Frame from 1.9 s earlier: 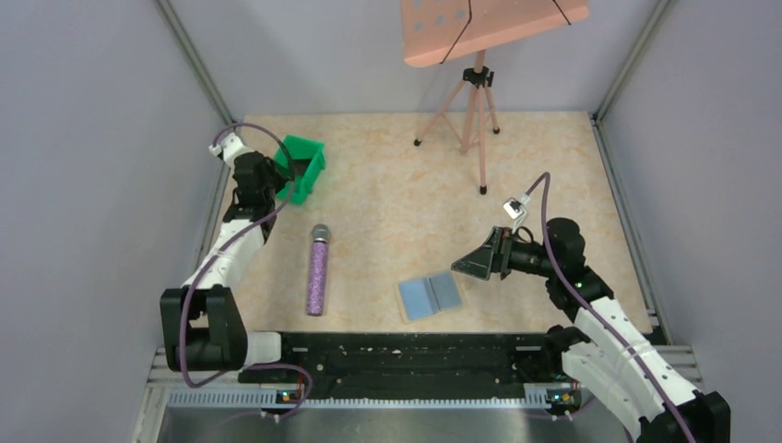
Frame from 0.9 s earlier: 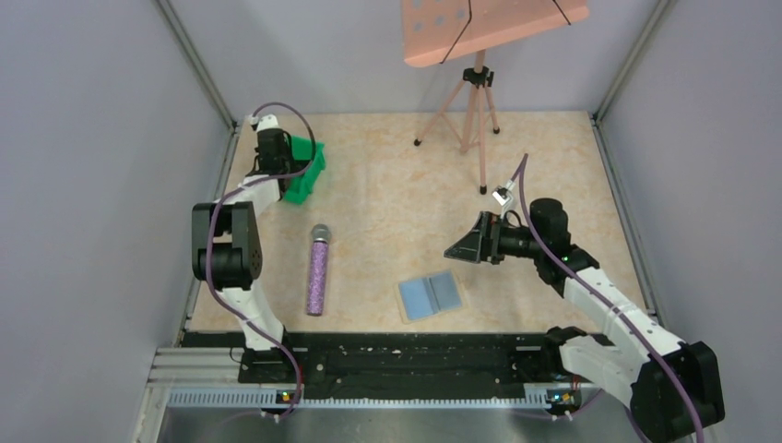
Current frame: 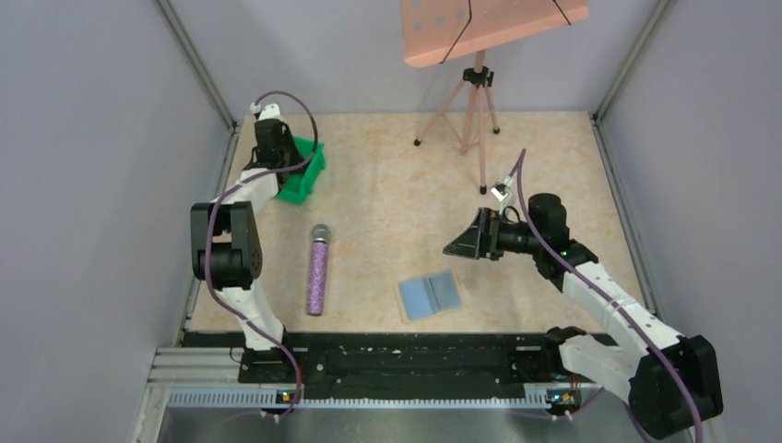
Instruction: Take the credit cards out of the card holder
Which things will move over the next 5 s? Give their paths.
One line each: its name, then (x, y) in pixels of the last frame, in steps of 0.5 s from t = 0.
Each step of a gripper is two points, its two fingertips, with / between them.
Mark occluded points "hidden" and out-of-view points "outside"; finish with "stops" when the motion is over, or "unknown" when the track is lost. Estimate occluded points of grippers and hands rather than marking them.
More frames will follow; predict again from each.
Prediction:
robot's left gripper: (292, 150)/(292, 150) (295, 155)/(295, 155) (294, 155)/(296, 154) (294, 161)/(299, 159) (296, 167)/(302, 165) (288, 152)/(302, 145) (373, 236)/(384, 235) (394, 282)/(399, 281) (404, 297)/(406, 296) stops
robot's right gripper: (445, 249)/(458, 250) (445, 250)/(458, 251) (445, 250)/(459, 251) (446, 250)/(460, 252) (446, 250)/(461, 253) (448, 257)/(463, 261) (436, 279)/(449, 281) (441, 288)/(455, 290) (441, 287)/(455, 289) (435, 288)/(447, 291) (422, 288)/(433, 292)

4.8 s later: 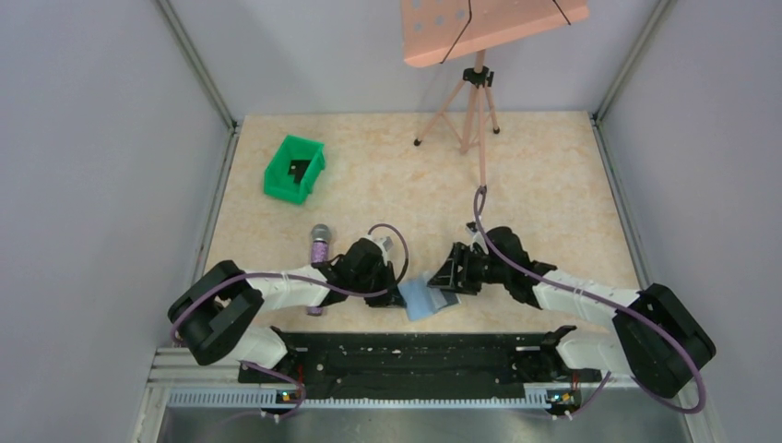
black credit card: (444, 292) (444, 292) (444, 292) (444, 292) (442, 293) (439, 293) (433, 295) (424, 298) (417, 300) stops
robot's left gripper: (405, 305)/(406, 305) (392, 277)/(396, 276) (399, 289)/(402, 289) (401, 300)/(403, 299) (401, 300)/(403, 300) (401, 300)/(403, 300) (400, 300)/(402, 300) (398, 302)/(400, 301) (396, 300)/(398, 300) (398, 293)/(401, 292) (400, 294)/(402, 294)
robot's right gripper: (429, 284)/(439, 288) (418, 292)/(430, 295) (432, 280)/(449, 281) (439, 279)/(456, 280) (436, 284)/(452, 285) (431, 282)/(444, 283) (431, 283)/(442, 284) (422, 292)/(433, 292) (423, 288)/(436, 289) (427, 273)/(438, 273) (425, 289)/(433, 290)

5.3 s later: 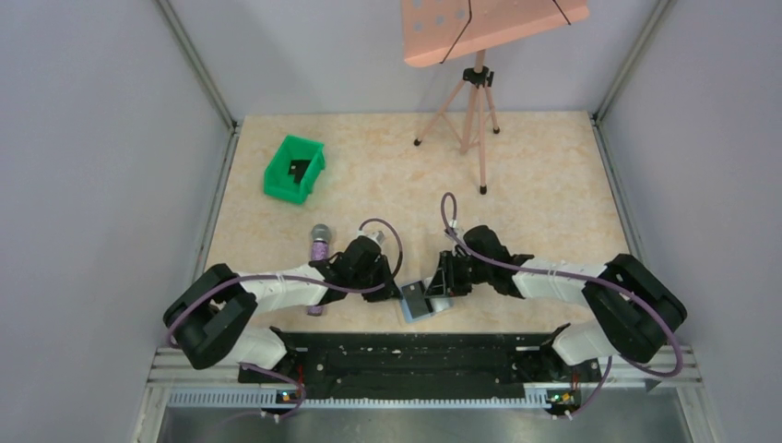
black credit card: (417, 300) (416, 300) (416, 300) (415, 300) (415, 300) (417, 299) (422, 296) (428, 295) (432, 289) (436, 282) (437, 281)
robot's left gripper: (401, 297)/(402, 297) (402, 297)/(403, 297) (401, 297)/(403, 297) (401, 297)/(403, 297) (401, 297)/(403, 297) (401, 297)/(403, 297) (404, 296)/(406, 296) (406, 296)/(408, 296) (403, 297)/(407, 296) (405, 267)/(423, 267) (413, 268)/(427, 271)
robot's right gripper: (425, 294)/(430, 295) (424, 297)/(428, 297) (424, 297)/(427, 297) (425, 298)/(428, 299) (423, 297)/(425, 297) (424, 298)/(424, 298) (432, 295)/(432, 295) (438, 293)/(438, 293) (449, 283)/(449, 283) stops

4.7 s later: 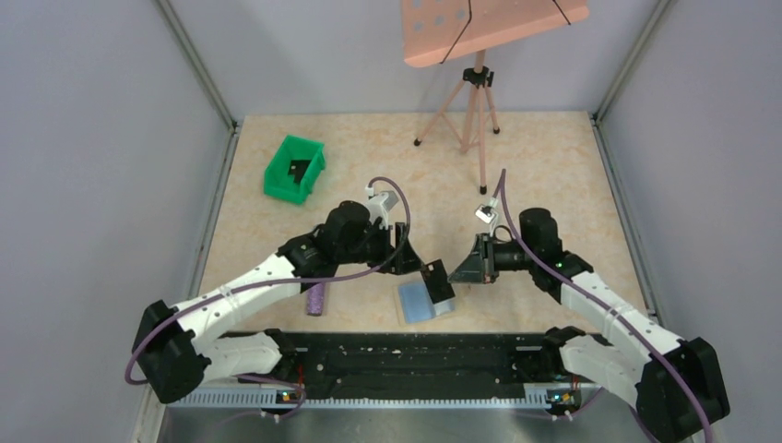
black credit card: (437, 280) (436, 281) (426, 270) (342, 216) (297, 184) (297, 178) (297, 172) stops
robot's left gripper: (407, 263)/(424, 266) (418, 269)/(428, 271) (422, 269)/(422, 269) (329, 207)/(329, 207) (269, 167)/(269, 167) (275, 164)/(275, 164) (290, 170)/(290, 170) (290, 168)/(290, 168) (289, 167)/(289, 167) (285, 164)/(285, 164) (285, 159)/(285, 159)
robot's right gripper: (448, 278)/(448, 278) (447, 278)/(447, 278) (447, 279)/(448, 278) (445, 276)/(453, 270) (443, 274)/(451, 271) (437, 267)/(447, 267) (434, 262)/(445, 263) stops

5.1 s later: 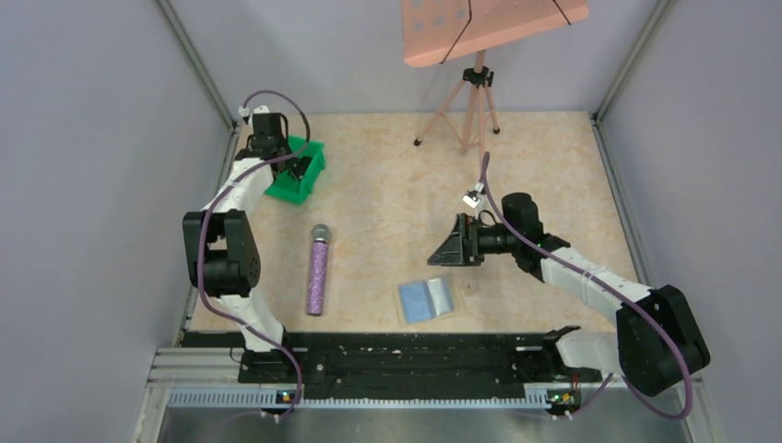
robot's left gripper: (285, 162)/(285, 162) (285, 172)/(285, 172) (281, 169)/(281, 169) (284, 169)/(284, 169) (285, 166)/(285, 166) (281, 164)/(281, 164) (287, 150)/(287, 150) (290, 151)/(290, 151) (297, 153)/(297, 153) (294, 157)/(298, 154) (292, 151)/(299, 147)

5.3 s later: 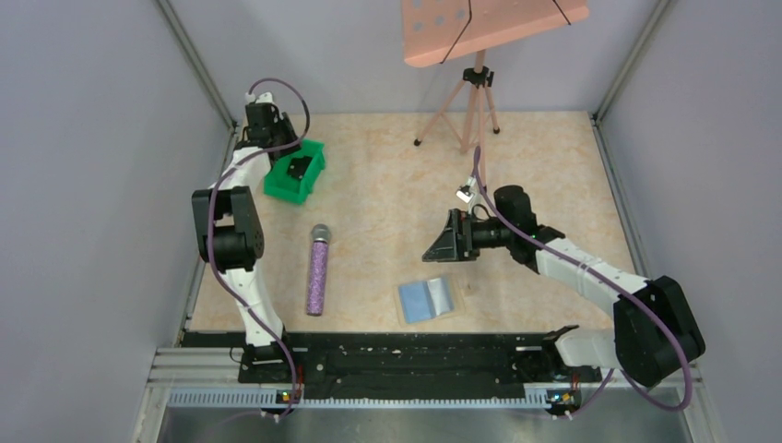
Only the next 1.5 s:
robot's left gripper: (291, 146)/(300, 142) (305, 151)/(326, 143) (349, 189)/(377, 188) (336, 210)/(364, 211)
robot's right gripper: (423, 258)/(435, 259) (433, 249)/(454, 248) (464, 238)/(495, 240) (474, 228)/(507, 229)

